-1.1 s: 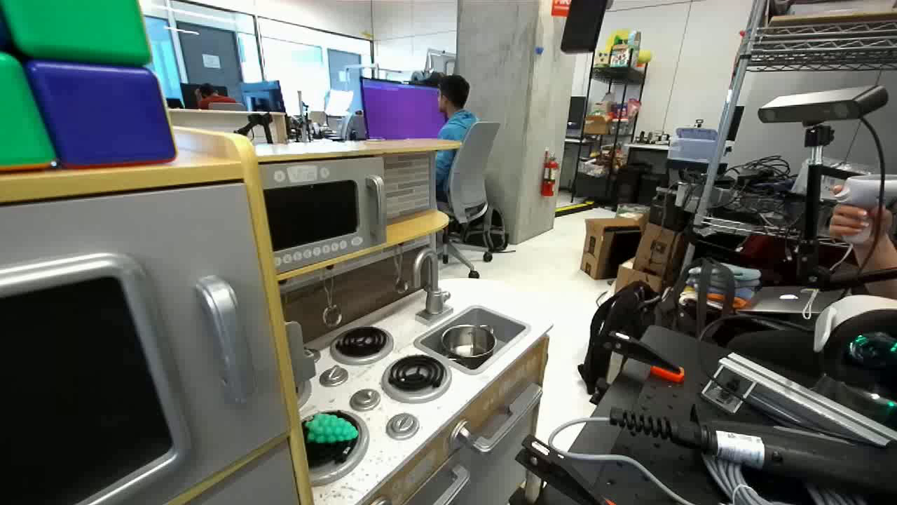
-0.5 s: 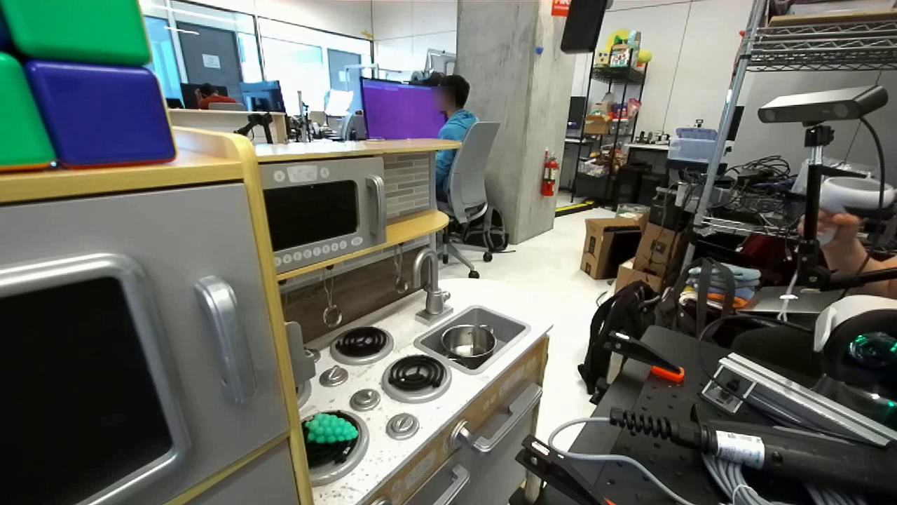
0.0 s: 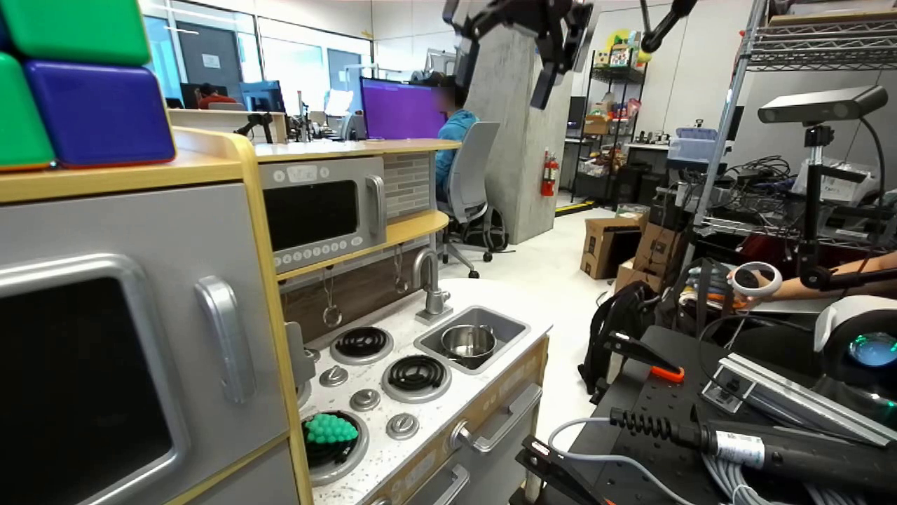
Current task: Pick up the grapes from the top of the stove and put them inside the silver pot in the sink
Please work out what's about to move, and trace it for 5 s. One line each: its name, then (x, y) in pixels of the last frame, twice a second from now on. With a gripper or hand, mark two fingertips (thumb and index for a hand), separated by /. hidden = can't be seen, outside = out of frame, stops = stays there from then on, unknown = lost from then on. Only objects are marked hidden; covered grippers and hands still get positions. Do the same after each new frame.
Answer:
human hand: (751, 279)/(734, 292) (773, 255)/(755, 265) (794, 231)/(775, 239) (800, 222)/(780, 230) (784, 236)/(762, 243) (804, 228)/(784, 232) (844, 248)/(829, 249) (817, 241)/(797, 244) (805, 243)/(782, 251) (771, 307)/(745, 312) (774, 313)/(750, 323)
gripper: (535, 108)/(467, 88) (527, 165)/(470, 161) (528, 171)/(480, 172) (528, 186)/(497, 188) (528, 194)/(501, 205) (527, 200)/(513, 216) (503, 210)/(508, 228) (447, 234)/(448, 266) (445, 236)/(447, 268) (406, 283)/(403, 317) (388, 320)/(384, 355)

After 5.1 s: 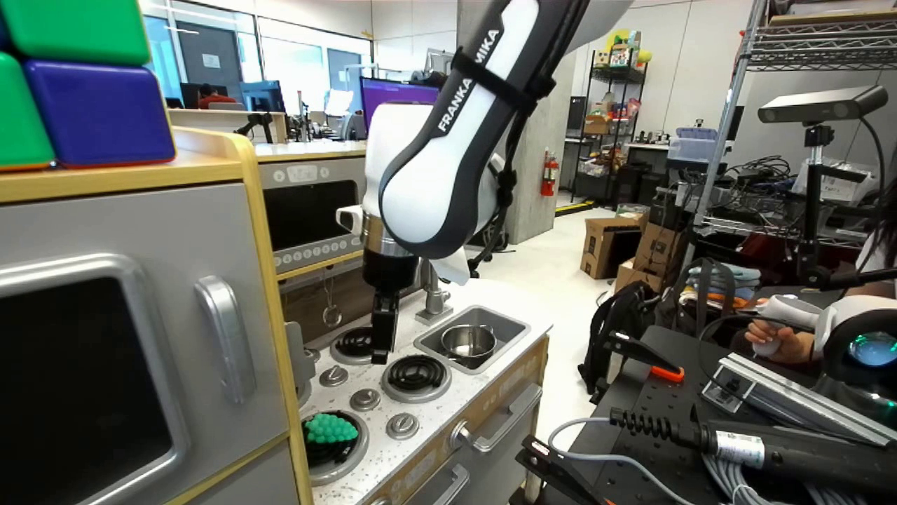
green toy grapes: (329, 429) (329, 429) (329, 429) (330, 429) (331, 429) (332, 428) (348, 414) (426, 359) (487, 323) (503, 303) (492, 292)
human hand: (775, 313)/(751, 324) (772, 319)/(747, 329) (768, 325)/(742, 333) (767, 329)/(741, 336) (777, 326)/(751, 334) (786, 323)/(762, 331) (815, 288)/(794, 295) (832, 265)/(815, 272) (808, 280)/(795, 287) (778, 294)/(762, 302) (749, 306)/(733, 315)
gripper: (384, 324)/(380, 360) (348, 346)/(346, 387) (349, 351)/(343, 393) (347, 383)/(335, 426) (338, 400)/(326, 444) (331, 413)/(321, 444) (337, 418)/(330, 439) (422, 351)/(415, 366) (496, 317)/(485, 327) (511, 303)/(498, 310) (499, 293)/(485, 299)

